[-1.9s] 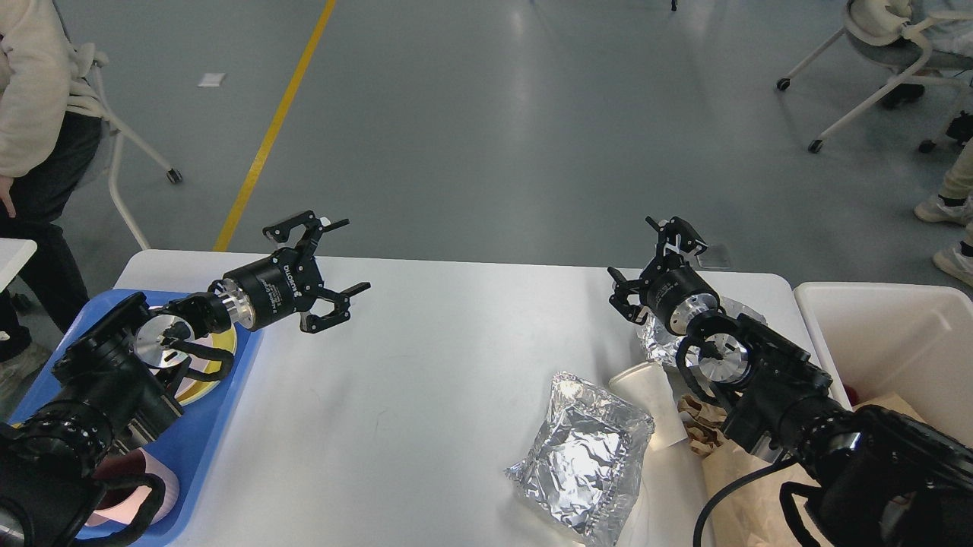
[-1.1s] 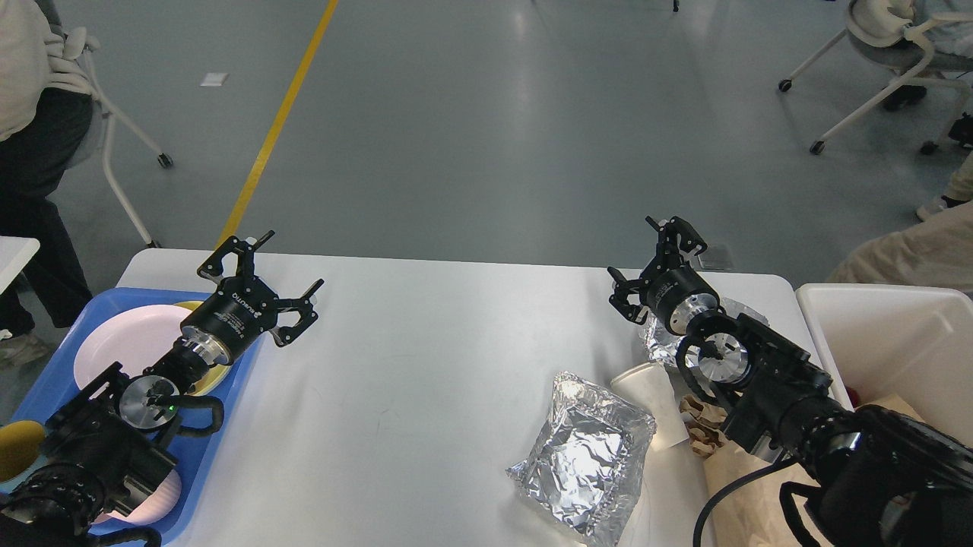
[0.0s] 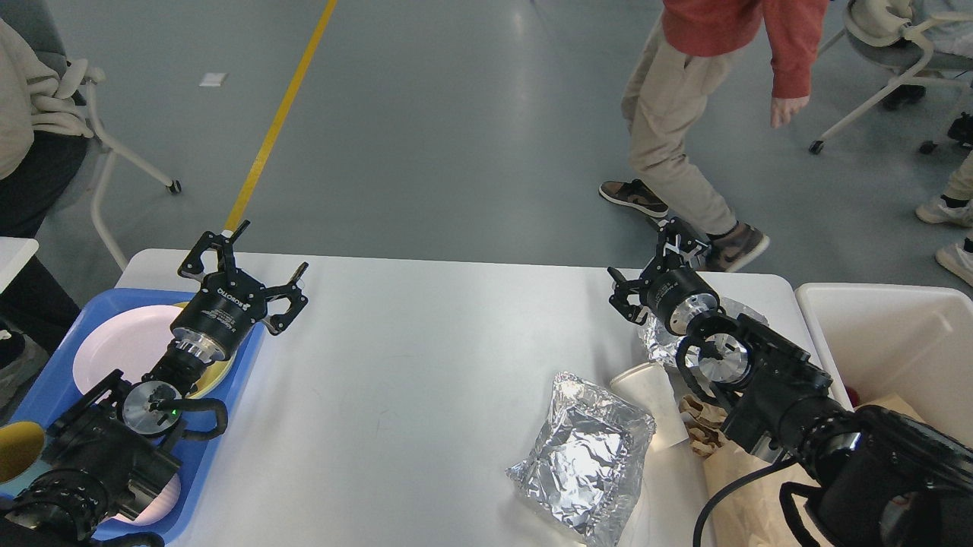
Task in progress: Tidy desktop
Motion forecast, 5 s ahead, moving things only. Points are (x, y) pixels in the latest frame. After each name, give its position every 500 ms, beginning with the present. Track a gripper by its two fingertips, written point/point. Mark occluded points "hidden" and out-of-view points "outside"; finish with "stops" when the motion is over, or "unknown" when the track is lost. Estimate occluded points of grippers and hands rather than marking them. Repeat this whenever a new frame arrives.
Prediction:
robot's right gripper: (645, 216)/(611, 263) (645, 216)/(611, 263) (646, 216)/(612, 262) (647, 216)/(613, 262) (667, 205)/(632, 252) (774, 117)/(732, 170) (836, 15)/(815, 85) (744, 45)/(780, 91) (709, 136)/(762, 161) (779, 202)/(846, 217) (784, 191)/(853, 205)

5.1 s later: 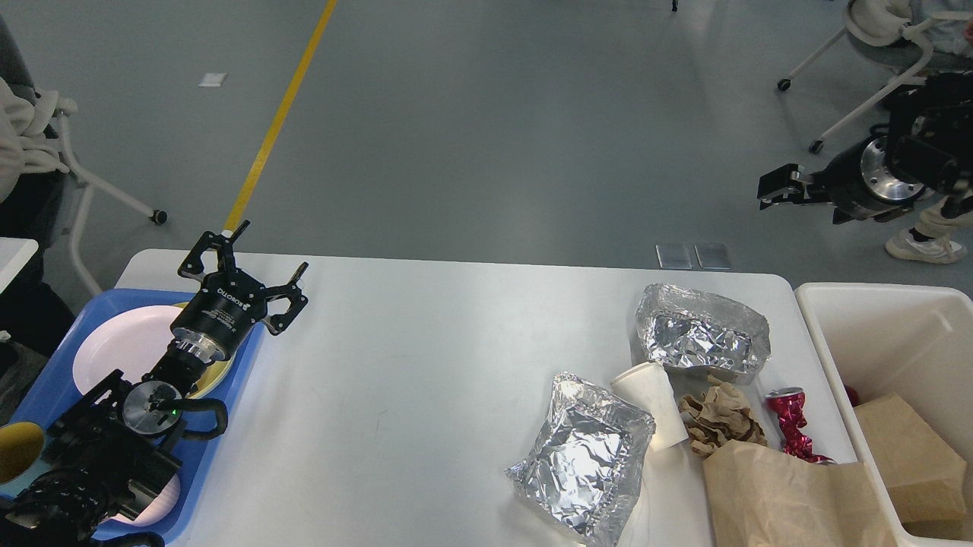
rounded aluminum foil tray: (701, 331) (701, 331) (701, 331) (701, 331) (701, 331) (701, 331) (695, 337) (694, 322) (710, 319) (752, 249) (761, 118)
white paper cup: (651, 406) (651, 406) (651, 406) (651, 406) (651, 408) (652, 412) (660, 433) stops
robot's right gripper: (776, 194)/(844, 207) (734, 258)/(797, 265) (738, 316)/(798, 325) (739, 329)/(798, 340) (751, 346)/(806, 361) (756, 363)/(775, 369) (757, 364)/(757, 364) (751, 351)/(751, 351) (777, 348)/(777, 348) (821, 293)/(821, 293) (846, 144)/(846, 144)

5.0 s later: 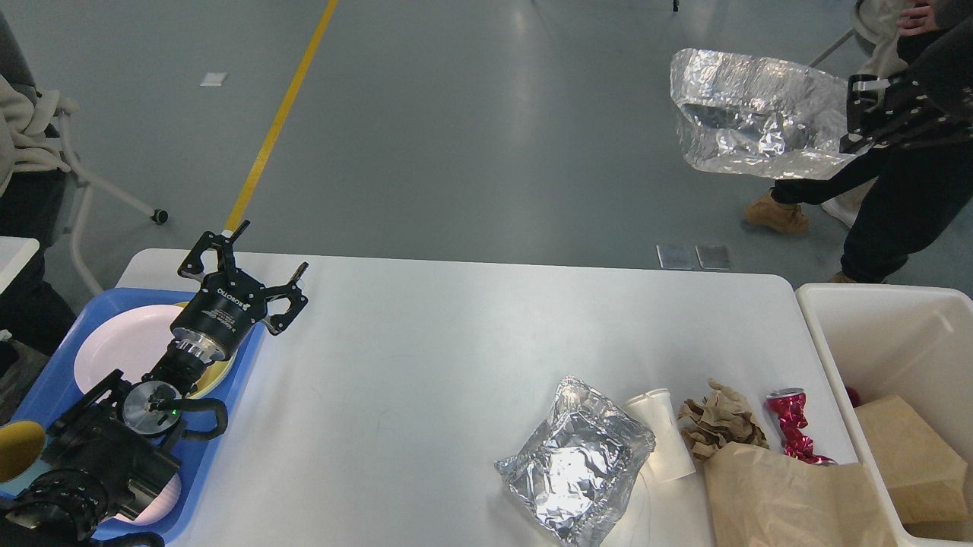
rounded aluminum foil tray: (762, 114) (862, 141) (953, 177) (929, 288) (900, 373) (870, 435) stops
robot's right gripper: (849, 141)/(849, 141) outside outside outside outside outside outside outside (792, 73)/(865, 84) (746, 186)/(815, 194) (763, 296)/(829, 308)

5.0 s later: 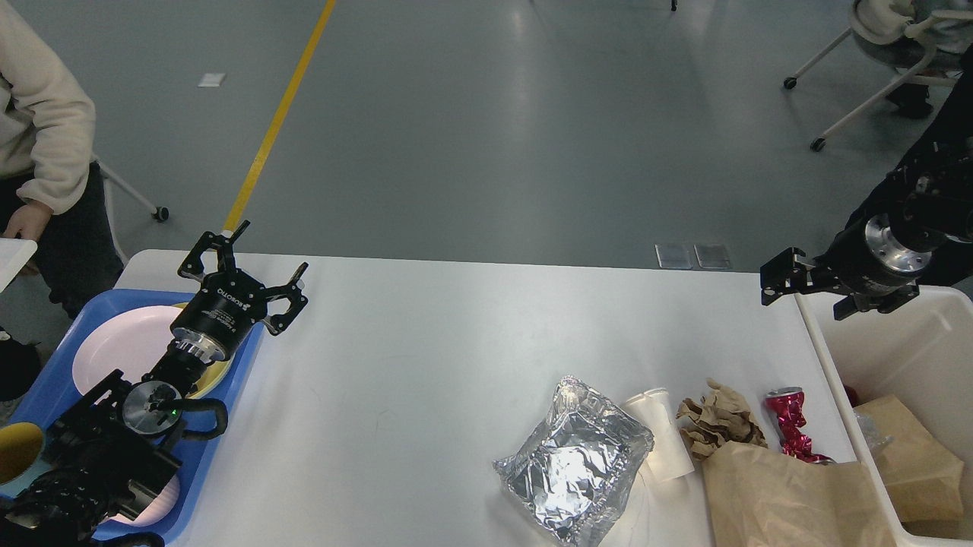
robot's right gripper: (762, 295)/(829, 307) (777, 312)/(842, 328) (782, 320)/(848, 336) (783, 318)/(848, 335) (793, 315)/(859, 334) (766, 281)/(830, 297) (783, 300)/(846, 314) (759, 357)/(819, 369) (768, 378)/(828, 391) (765, 395)/(823, 411) (759, 405)/(804, 419)

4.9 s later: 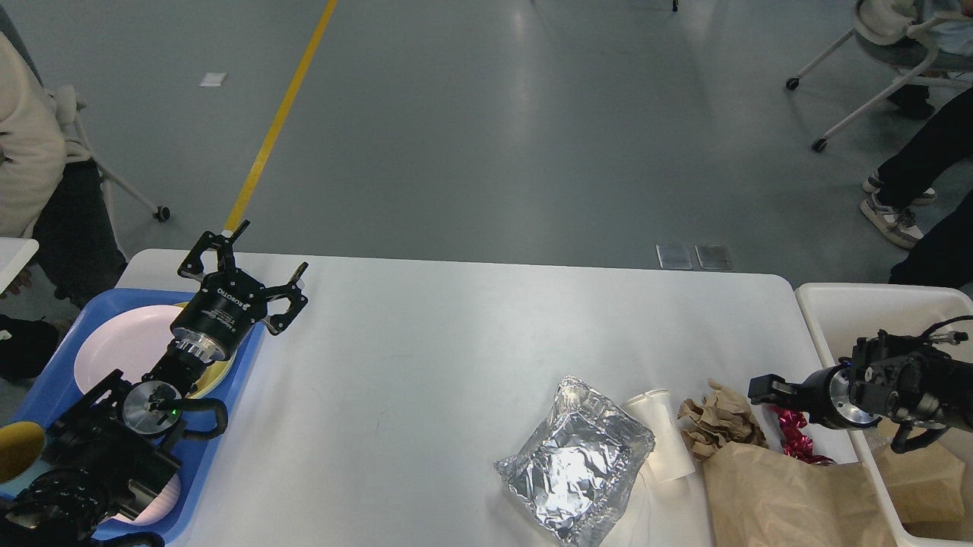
crushed red can: (795, 428) (786, 425) (772, 418) (776, 413) (782, 416) (788, 384) (809, 277) (877, 220) (971, 231) hidden hidden
robot's right gripper: (758, 399)/(809, 415) (761, 411)/(791, 421) (769, 405)/(780, 409) (772, 408)/(772, 408) (779, 405)/(779, 405) (780, 385)/(780, 385) (799, 272)/(799, 272) (836, 169)/(836, 169) outside outside outside

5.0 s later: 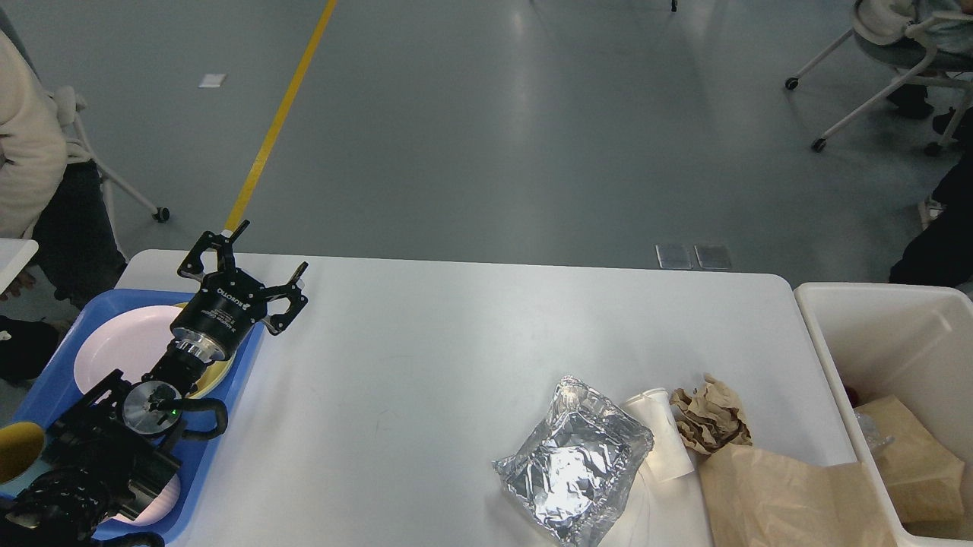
robot's right gripper: outside outside outside (947, 245)/outside (826, 190)/(898, 195) (824, 128)/(901, 136) (864, 190)/(949, 195) (856, 304)/(937, 312) (867, 408)/(942, 422) (915, 455)/outside (905, 461)/outside

